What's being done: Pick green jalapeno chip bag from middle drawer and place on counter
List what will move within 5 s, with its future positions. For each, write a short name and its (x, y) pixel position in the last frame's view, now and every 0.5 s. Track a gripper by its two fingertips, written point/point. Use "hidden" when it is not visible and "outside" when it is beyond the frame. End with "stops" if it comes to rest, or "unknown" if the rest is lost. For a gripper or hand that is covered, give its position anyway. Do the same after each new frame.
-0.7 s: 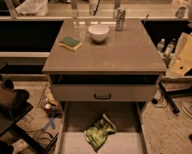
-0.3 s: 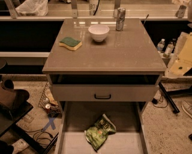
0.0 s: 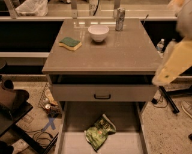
robot gripper: (156, 83)/(169, 5) (131, 102)/(147, 42) (112, 118)/(128, 71) (101, 127)/(117, 88) (102, 126)/(117, 86) (102, 134)/(115, 97) (103, 143)/(114, 108) (98, 145)/(109, 113) (95, 147)/(105, 117) (93, 141)/(100, 124) (95, 137)/(99, 127)

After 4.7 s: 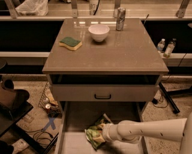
green jalapeno chip bag: (100, 131) (101, 130) (103, 128) (105, 126) (117, 121) (121, 121) (123, 121) (126, 113) (132, 97) (140, 76) (133, 55)
robot gripper: (94, 139)/(99, 126) (95, 136)/(99, 127) (97, 134)/(99, 128) (100, 131)/(101, 127) (113, 125)/(115, 122) (117, 125)/(119, 121) (119, 125)/(120, 121) (122, 117)/(124, 114) (128, 101)/(129, 97) (134, 80)/(136, 76) (128, 60)/(130, 55)

